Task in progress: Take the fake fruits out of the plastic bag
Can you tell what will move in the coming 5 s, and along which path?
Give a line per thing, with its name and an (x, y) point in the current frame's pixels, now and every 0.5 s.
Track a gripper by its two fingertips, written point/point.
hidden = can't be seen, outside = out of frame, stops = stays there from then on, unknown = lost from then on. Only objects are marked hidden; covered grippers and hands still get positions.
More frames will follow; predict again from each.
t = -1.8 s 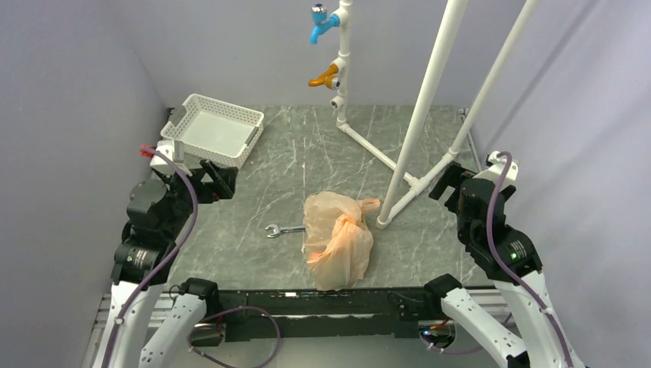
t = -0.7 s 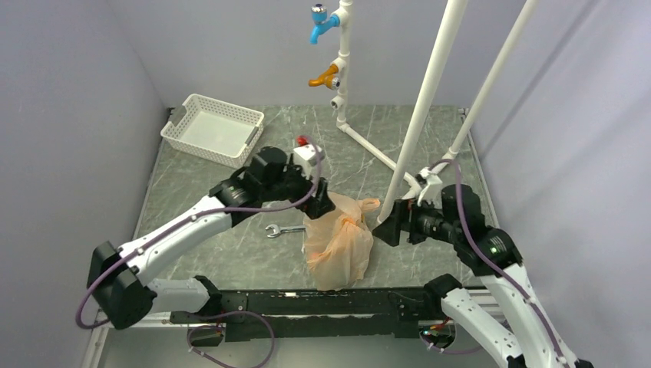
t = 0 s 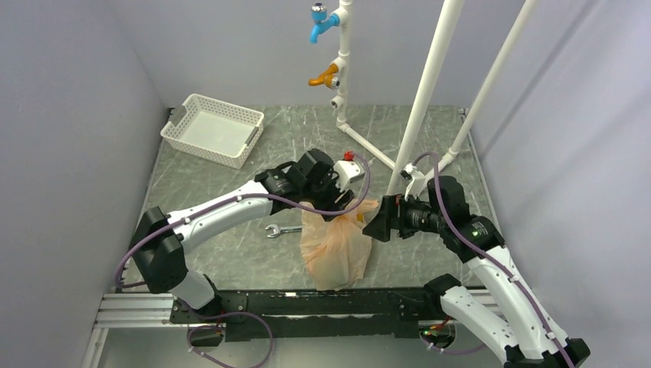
translucent orange plastic bag: (337, 242) (327, 239) (313, 228) (300, 217) (275, 208) (266, 214) stops
white pipe frame with taps: (415, 120) (401, 116) stops
silver wrench: (290, 230) (290, 230) (290, 230) (290, 230) (313, 228) stops
robot's left gripper: (332, 196)/(343, 213) (317, 201)/(317, 201) (319, 202)/(319, 202) (296, 189)/(296, 189) (265, 178)/(265, 178) (259, 192)/(259, 192) (258, 200)/(258, 200) (261, 204)/(261, 204) (259, 209)/(259, 209) (253, 212)/(253, 212) (239, 213)/(261, 211)
robot's right gripper: (363, 230)/(384, 225) (348, 232)/(371, 224) (348, 219)/(366, 202) (299, 248)/(315, 219) (286, 227)/(310, 204) (278, 214)/(302, 195) (273, 213)/(293, 196) (270, 212)/(287, 198) (271, 209)/(280, 201) (284, 202)/(284, 202) (292, 202)/(292, 202)

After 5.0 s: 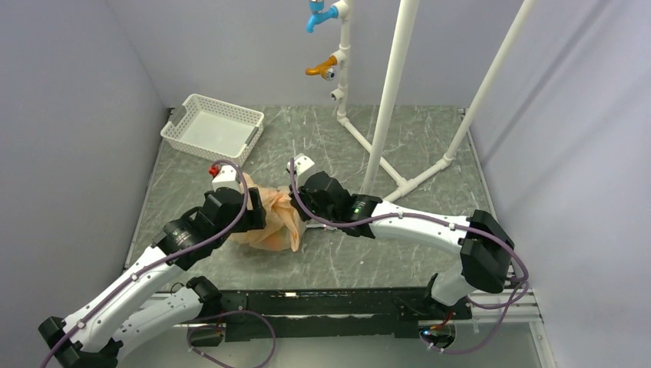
robot's left gripper: (237, 213)/(264, 211) (235, 194)/(267, 196) (255, 203)/(280, 206) (256, 202)/(257, 202) (239, 201)/(239, 201) (240, 204)/(240, 204) (245, 204)/(245, 204) (245, 204)/(245, 204) (245, 204)/(245, 204) (241, 202)/(241, 202) (226, 207)/(249, 206)
robot's right gripper: (292, 202)/(292, 202) (289, 206)/(289, 206) (288, 209)/(288, 209) (288, 207)/(289, 207) (295, 208)/(295, 208) (296, 220)/(308, 207) (266, 208)/(278, 190) (266, 215)/(275, 200) (269, 217)/(276, 207) (289, 199)/(289, 199) (290, 201)/(291, 201)

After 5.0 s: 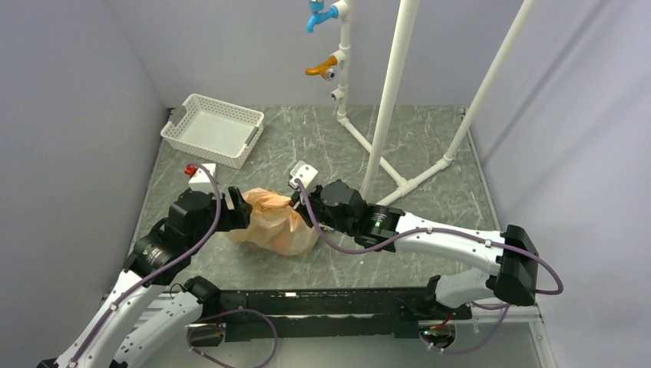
translucent orange plastic bag: (273, 222) (271, 223) (270, 225) (273, 224) (273, 223) (276, 225) (273, 222) (273, 221) (264, 202) (269, 207) (274, 214)
green and orange fake mango: (281, 241) (282, 242) (282, 243) (284, 243) (284, 243) (284, 244) (284, 244) (284, 244) (281, 232) (292, 221) hidden
robot's left gripper: (225, 206)/(251, 206) (244, 179)/(274, 187) (259, 205)/(277, 212) (241, 197)/(241, 197) (244, 197)/(244, 197) (246, 209)/(247, 209) (228, 198)/(258, 200) (248, 183)/(270, 188) (215, 155)/(217, 155) (223, 184)/(223, 184) (232, 197)/(233, 197)
robot's right gripper: (289, 202)/(290, 202) (285, 211)/(286, 211) (289, 214)/(290, 213) (310, 210)/(310, 209) (304, 219)/(315, 207) (284, 212)/(299, 195) (288, 208)/(288, 207) (288, 207)/(288, 206) (296, 161)/(297, 161) (300, 169)/(300, 168) (303, 203)/(322, 183)

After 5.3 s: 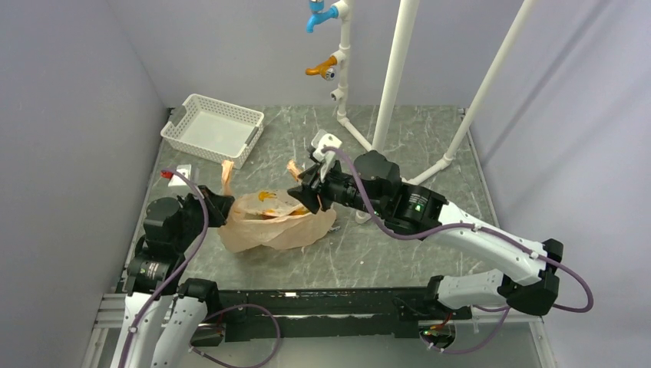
translucent orange plastic bag: (277, 219) (277, 218) (276, 218) (275, 218) (276, 218) (275, 219) (274, 223) (276, 229) stops
robot's left gripper: (232, 197)/(233, 197) (230, 196)/(231, 196) (229, 197)/(230, 197) (208, 206)/(236, 201) (235, 202)/(252, 215) (254, 204)/(266, 205) (260, 214)/(268, 215) (246, 225)/(274, 228) (256, 217)/(282, 220) (270, 207)/(296, 221) (268, 208)/(281, 215)
robot's right gripper: (288, 191)/(297, 177) (265, 215)/(266, 213) (261, 206)/(265, 202) (288, 250)/(307, 229) (272, 222)/(291, 206) (274, 220)/(289, 206) (275, 220)/(291, 206) (281, 231)/(302, 210) (296, 248)/(310, 229) (293, 256)/(301, 240) (294, 255)/(300, 242)

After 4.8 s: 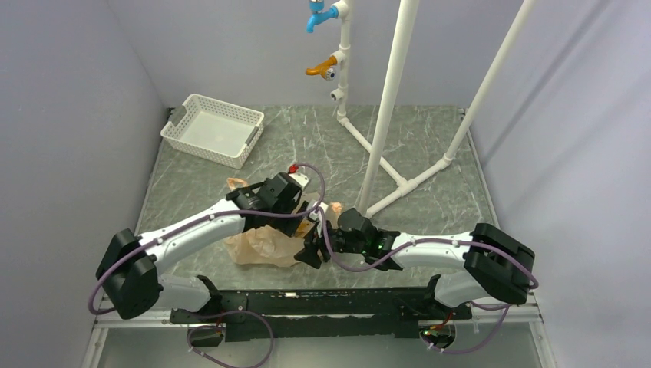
robot's left gripper: (267, 211)/(292, 226) (263, 188)/(263, 188) (262, 176)/(266, 177) (243, 178)/(272, 185) (269, 218)/(274, 219) (246, 245)/(262, 242) (267, 224)/(281, 225) (244, 206)/(259, 204) (245, 204)/(268, 203) (258, 237)/(282, 240) (254, 250)/(279, 253)
robot's right gripper: (294, 257)/(301, 241) (297, 256)/(298, 254) (301, 278)/(302, 273) (280, 242)/(288, 226) (285, 223)/(286, 223) (309, 226)/(321, 219) (293, 241)/(300, 233) (286, 283)/(291, 269) (280, 269)/(292, 247) (301, 230)/(319, 218) (319, 228)/(339, 216)

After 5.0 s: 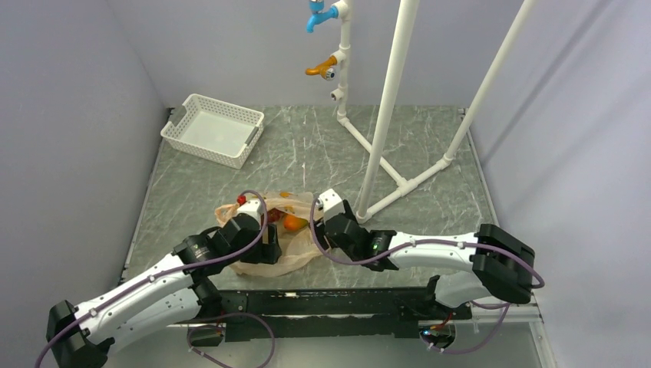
green and orange fake mango: (295, 223) (298, 223) hidden hidden hidden hidden hidden hidden (214, 129) (222, 127) (233, 126)
robot's left gripper: (256, 249)/(280, 252) (281, 218)/(301, 225) (281, 215)/(304, 224) (282, 218)/(305, 228) (284, 218)/(302, 227) (281, 215)/(296, 222) (272, 235)/(285, 242) (238, 189)/(255, 190) (208, 150)/(221, 141) (209, 132)/(221, 114) (201, 139)/(218, 120)
robot's right gripper: (317, 231)/(336, 218) (310, 230)/(326, 219) (312, 232)/(329, 221) (315, 235)/(334, 223) (320, 237)/(335, 228) (322, 231)/(325, 228) (322, 224)/(324, 223) (320, 225)/(320, 225) stops

